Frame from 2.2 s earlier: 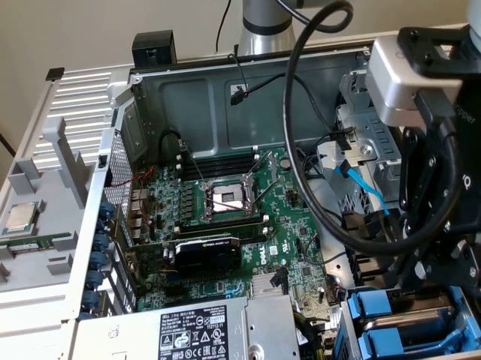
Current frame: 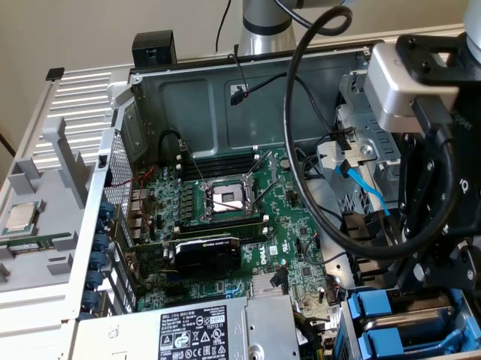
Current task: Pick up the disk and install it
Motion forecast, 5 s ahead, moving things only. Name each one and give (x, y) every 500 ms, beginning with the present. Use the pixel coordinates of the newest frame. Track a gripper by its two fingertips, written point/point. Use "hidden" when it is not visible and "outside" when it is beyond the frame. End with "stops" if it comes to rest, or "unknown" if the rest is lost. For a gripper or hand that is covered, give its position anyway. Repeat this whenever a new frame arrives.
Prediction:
black robot gripper: (391, 263)/(401, 290) (391, 264)/(400, 291) (391, 265)/(400, 292) (391, 266)/(400, 293) (391, 267)/(400, 294) (390, 268)/(400, 294) (390, 268)/(399, 295) (390, 269)/(399, 295) stops

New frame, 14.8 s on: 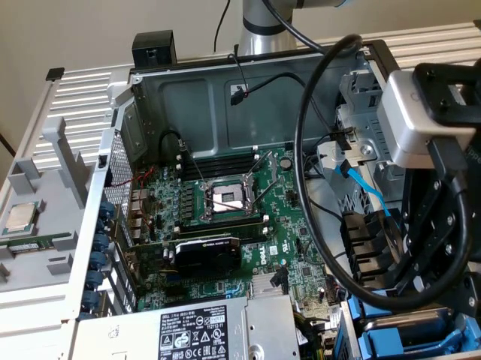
black robot gripper: (392, 283)/(401, 308) (392, 284)/(401, 309) (392, 285)/(401, 309) (392, 285)/(401, 310) (393, 287)/(400, 308) (395, 293)/(398, 302) (396, 293)/(399, 300) (398, 289)/(400, 295) (401, 280)/(403, 286) (403, 272)/(405, 278) (403, 270)/(405, 276)

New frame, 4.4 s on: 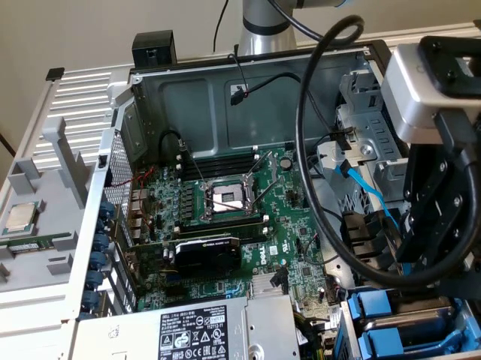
black robot gripper: (403, 272)/(405, 278) (403, 270)/(405, 276) (403, 268)/(405, 274) (403, 267)/(405, 273) (405, 265)/(407, 270) (407, 262)/(410, 268) (410, 260)/(412, 266) (413, 258)/(415, 264) stops

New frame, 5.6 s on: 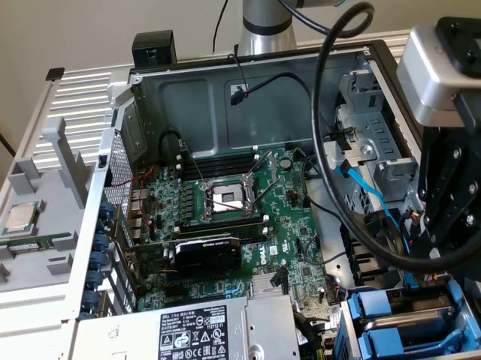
black robot gripper: (413, 256)/(416, 263) (413, 260)/(417, 267) (413, 263)/(418, 272) (414, 266)/(420, 276) (414, 267)/(422, 279) (415, 267)/(424, 281) (415, 268)/(424, 283) (414, 269)/(422, 285) stops

